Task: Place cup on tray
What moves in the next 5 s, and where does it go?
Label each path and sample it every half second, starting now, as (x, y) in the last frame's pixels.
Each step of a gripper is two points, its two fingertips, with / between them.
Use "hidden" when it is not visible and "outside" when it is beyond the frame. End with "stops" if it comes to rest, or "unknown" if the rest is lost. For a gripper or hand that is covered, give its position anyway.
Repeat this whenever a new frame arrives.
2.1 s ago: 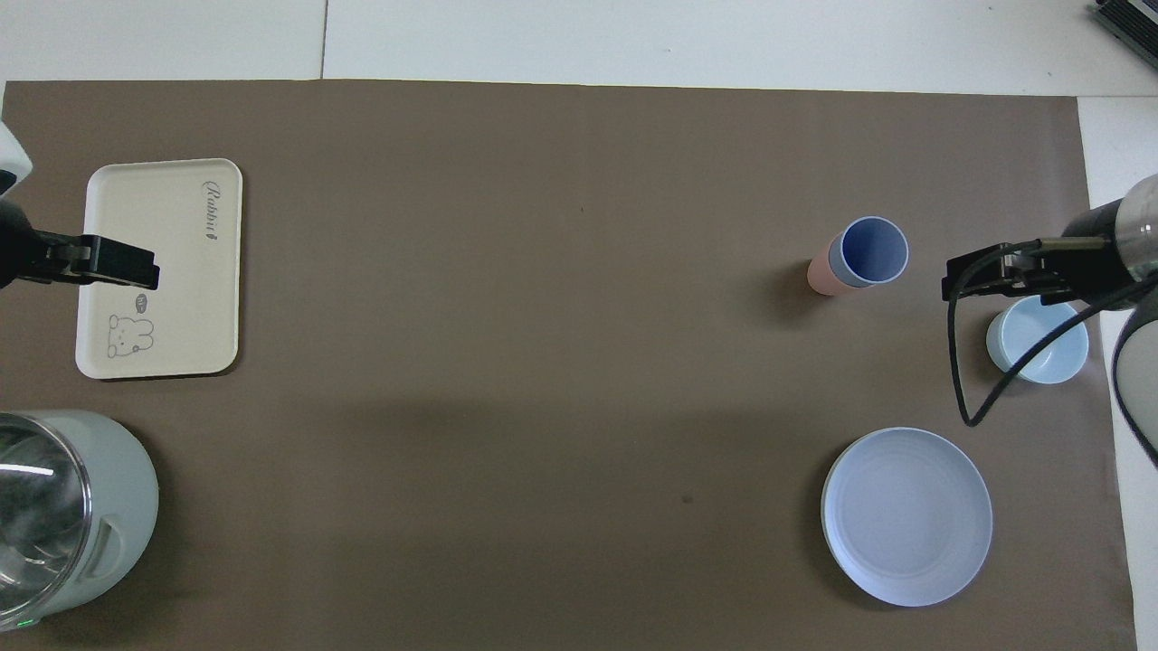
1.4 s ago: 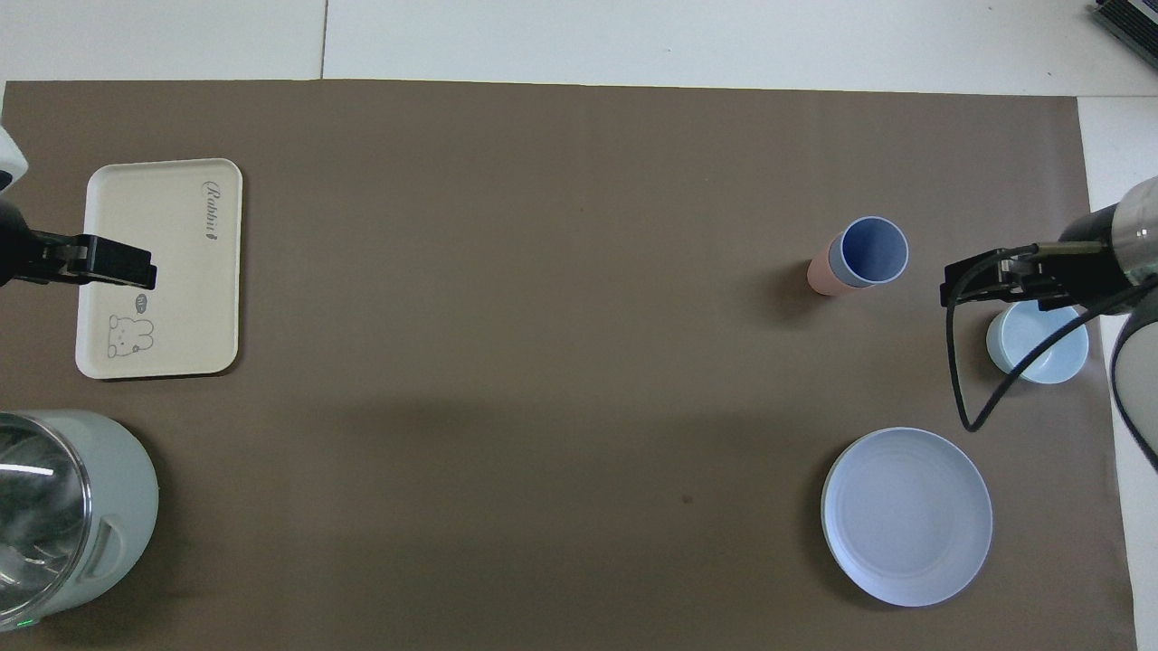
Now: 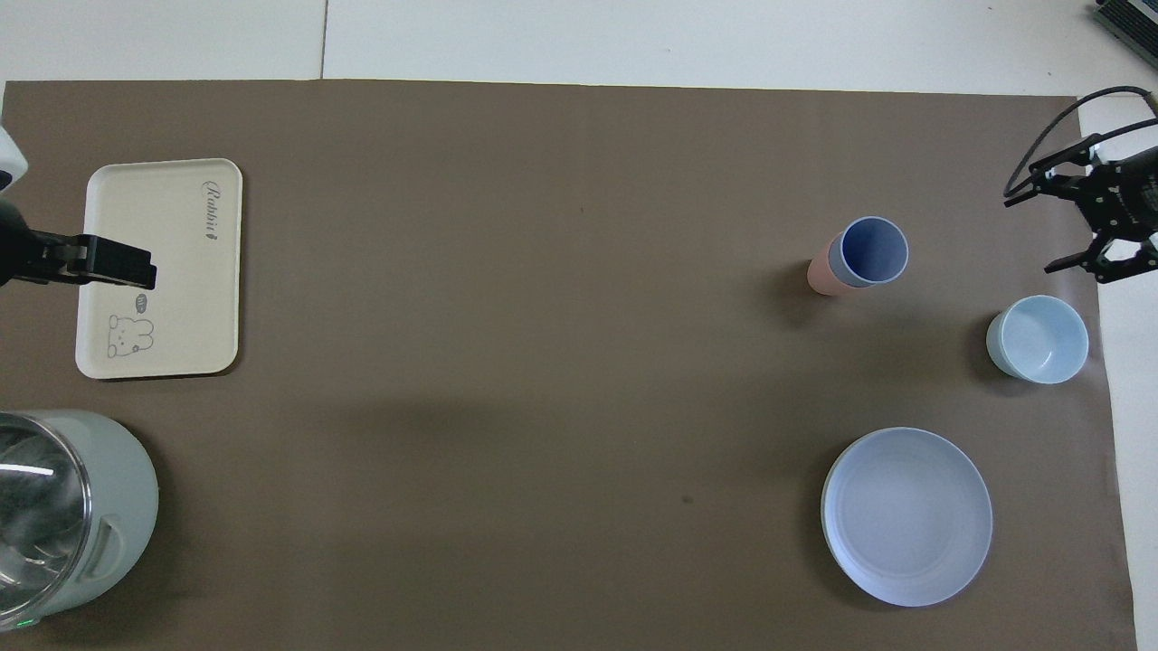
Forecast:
blue cup: (861, 257) (861, 257) (861, 257) (861, 257) (859, 260) (858, 260) (848, 271) (813, 263) (726, 245) (625, 244) (566, 278)
pink cup: (841, 266) (841, 266) (841, 266) (841, 266) (838, 269) (838, 269) (831, 276) (810, 265) (731, 249) (637, 251) (582, 282)
robot's left gripper: (146, 276)/(46, 272) (146, 276)/(46, 272) (146, 276)/(46, 272) (146, 276)/(46, 272) (146, 276)/(46, 272) (146, 276)/(46, 272) (146, 276)/(46, 272) (146, 276)/(46, 272) (147, 276)/(47, 272) (280, 258)/(193, 274) (448, 260)/(379, 294)
robot's right gripper: (1053, 263)/(1014, 203) (951, 270)/(928, 213) (898, 262)/(885, 207) (863, 277)/(849, 222) (854, 293)/(839, 236) (846, 310)/(828, 254) (830, 313)/(812, 257) (800, 291)/(786, 240) (723, 280)/(709, 221) (639, 288)/(633, 222) (582, 322)/(574, 255)

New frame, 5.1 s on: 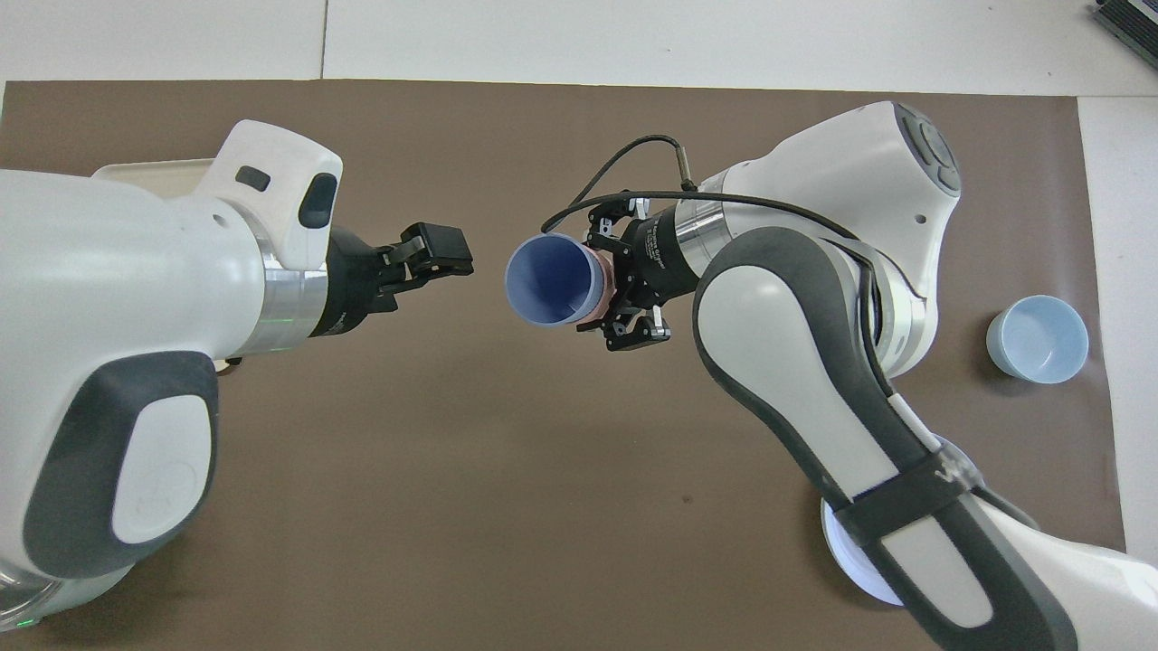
blue cup: (561, 282) (559, 286) (558, 285) (506, 266) (323, 232) (165, 227) (156, 240) (148, 254) stops
pink cup: (577, 286) (577, 289) (577, 288) (575, 287) (572, 288) (605, 279) (714, 263) (824, 248) (871, 247) (879, 254) (880, 257)
robot's left gripper: (461, 260)/(393, 296) (532, 264)/(474, 295) (524, 285)/(518, 289) (477, 277)/(473, 279) (274, 239)/(270, 242) (104, 230)/(101, 232) (80, 246)/(76, 246) (105, 251)/(95, 252) (118, 248)/(57, 251) (106, 273)/(24, 266) (238, 332)/(158, 314)
robot's right gripper: (582, 324)/(573, 258) (582, 330)/(572, 264) (584, 327)/(575, 261) (582, 327)/(572, 261) (582, 328)/(571, 262) (601, 316)/(592, 250) (723, 294)/(711, 230) (828, 286)/(822, 224) (866, 291)/(862, 234) (846, 277)/(847, 225) (855, 289)/(859, 240)

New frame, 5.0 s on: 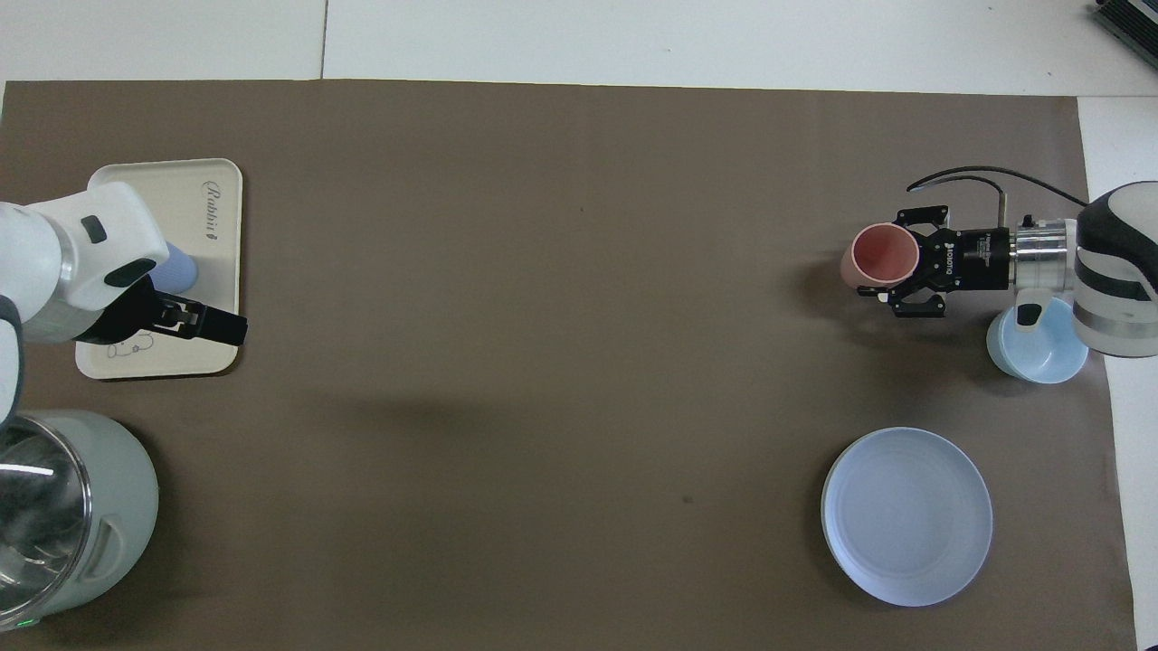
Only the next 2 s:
robot's left gripper: (237, 330)/(157, 313) (182, 349)/(87, 326) (146, 343)/(49, 324) (125, 341)/(27, 325) (133, 343)/(36, 329)
robot's right gripper: (855, 288)/(858, 239) (870, 298)/(875, 239) (931, 318)/(928, 255) (1006, 320)/(975, 255) (981, 330)/(917, 284)

